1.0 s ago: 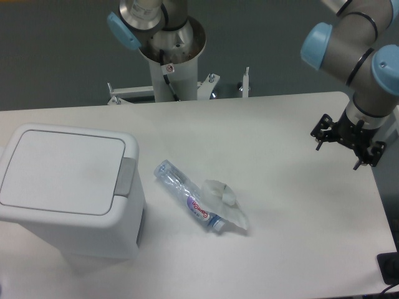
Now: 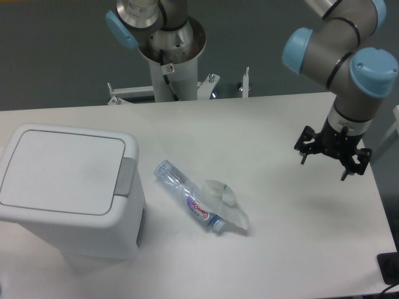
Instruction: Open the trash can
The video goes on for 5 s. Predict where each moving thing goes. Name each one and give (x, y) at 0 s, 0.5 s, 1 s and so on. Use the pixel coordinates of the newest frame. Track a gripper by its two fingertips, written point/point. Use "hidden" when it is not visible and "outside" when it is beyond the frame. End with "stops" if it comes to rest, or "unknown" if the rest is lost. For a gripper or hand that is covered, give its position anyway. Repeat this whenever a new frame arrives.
white trash can lid: (62, 172) (62, 172) (62, 172) (62, 172) (62, 172) (62, 172) (62, 172) (62, 172) (61, 172) (53, 166) (17, 150)
gripper: (341, 177)/(305, 161) (313, 203)/(275, 192) (287, 209)/(245, 197) (251, 203)/(206, 189) (185, 200)/(138, 184) (181, 196)/(135, 180) (173, 193)/(129, 176) (173, 194)/(129, 178) stops

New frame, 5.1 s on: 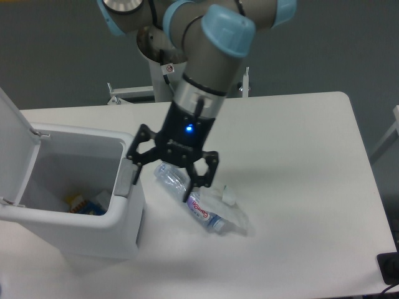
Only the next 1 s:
gripper: (173, 197)/(128, 180) (278, 201)/(236, 191) (322, 204)/(281, 196)

